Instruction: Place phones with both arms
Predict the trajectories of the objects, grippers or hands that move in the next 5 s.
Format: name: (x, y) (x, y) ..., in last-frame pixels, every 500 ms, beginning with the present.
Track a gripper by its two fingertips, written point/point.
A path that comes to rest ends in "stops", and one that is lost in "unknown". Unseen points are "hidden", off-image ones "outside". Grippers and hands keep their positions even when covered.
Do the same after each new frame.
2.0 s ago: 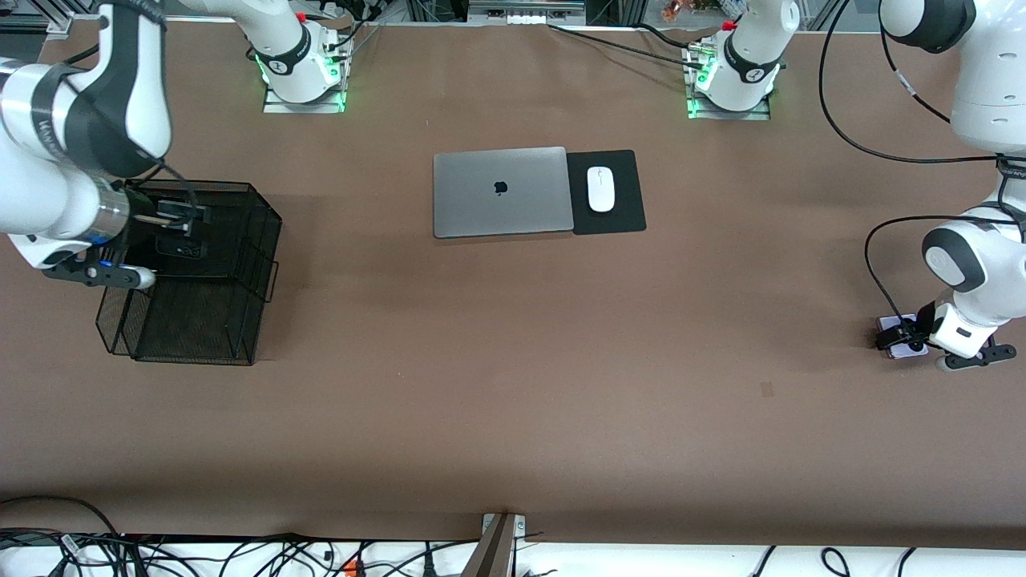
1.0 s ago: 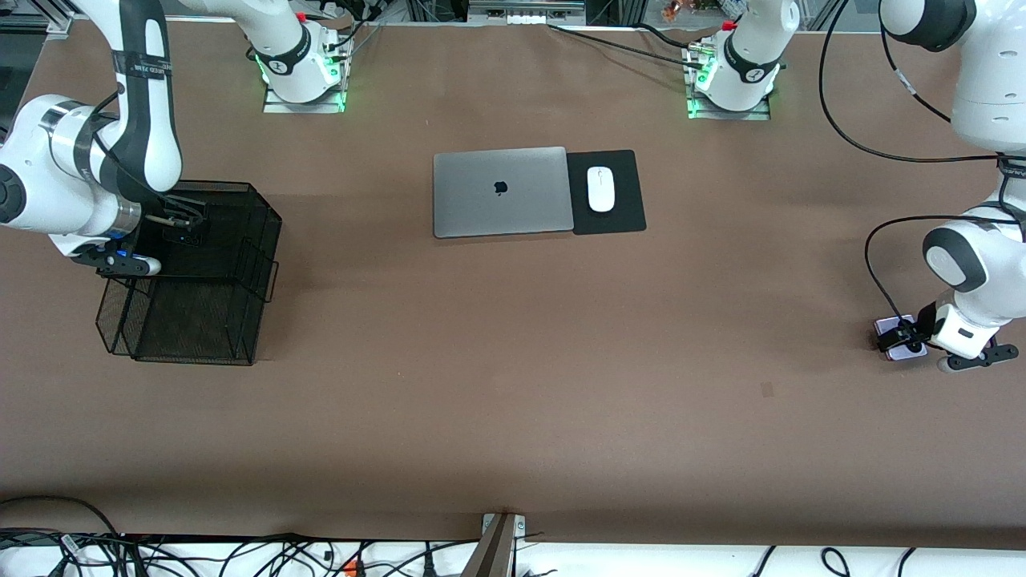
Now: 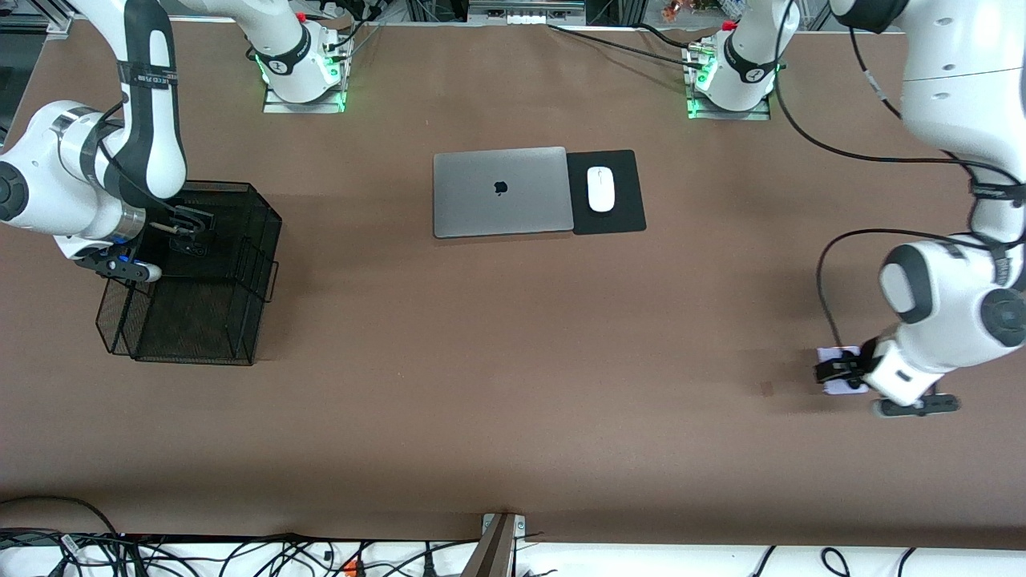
lavender flip phone: (842, 370) (718, 359) (644, 340) hidden hidden hidden hidden hidden (499, 309) stops
robot's left gripper: (820, 378)/(858, 375) (690, 364)/(728, 362) (617, 341)/(655, 339) (525, 313)/(563, 314) (487, 313)/(523, 314) (478, 314)/(514, 315) (476, 319)/(517, 320) (499, 324)/(543, 322) (567, 324)/(615, 325) (692, 334)/(746, 341) (798, 338)/(856, 348)
robot's right gripper: (176, 228)/(211, 237) (161, 236)/(205, 247) (146, 238)/(195, 246) (191, 245)/(238, 255) (214, 239)/(262, 253) (216, 240)/(264, 254) (227, 240)/(276, 253) (265, 244)/(313, 260) (369, 276)/(419, 282) (440, 311)/(484, 299) (461, 319)/(501, 303)

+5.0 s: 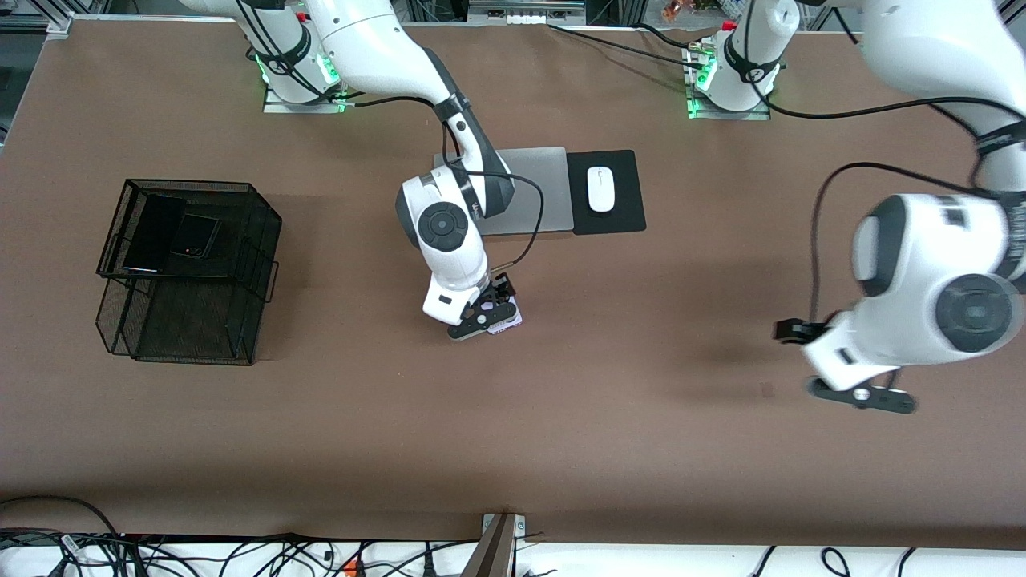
lavender flip phone: (499, 309) (499, 309) (499, 309) (499, 309) (499, 309) (499, 309) hidden hidden hidden (161, 270) (165, 283)
robot's left gripper: (791, 338)/(848, 348) (849, 326)/(910, 334) (860, 293)/(923, 301) (861, 245)/(928, 254) (848, 219)/(916, 225) (839, 221)/(907, 226) (841, 218)/(908, 222) (850, 219)/(917, 221) (851, 218)/(919, 221) stops
robot's right gripper: (459, 319)/(500, 304) (467, 313)/(507, 298) (475, 317)/(514, 303) (475, 317)/(514, 304) (476, 319)/(514, 305) (475, 320)/(514, 307) (479, 321)/(513, 309) (442, 327)/(481, 317) (251, 287)/(300, 284) (126, 271)/(174, 273) (131, 289)/(176, 290)

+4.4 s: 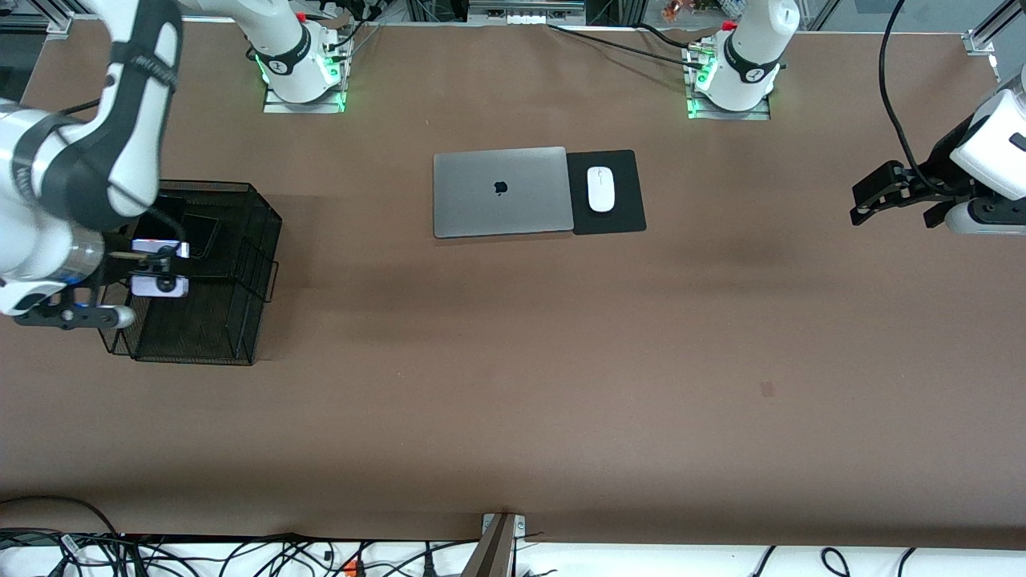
lavender flip phone: (160, 268) (165, 281) (169, 294) (173, 307) (175, 315) (179, 320) stops
robot's right gripper: (137, 270)/(185, 272) (120, 287)/(166, 288) (153, 300)/(195, 301) (153, 307)/(195, 309) (159, 318)/(200, 319) (160, 318)/(201, 319) (156, 317)/(203, 319) (152, 307)/(198, 309) (150, 281)/(196, 289) (136, 270)/(177, 283) (85, 257)/(137, 264)

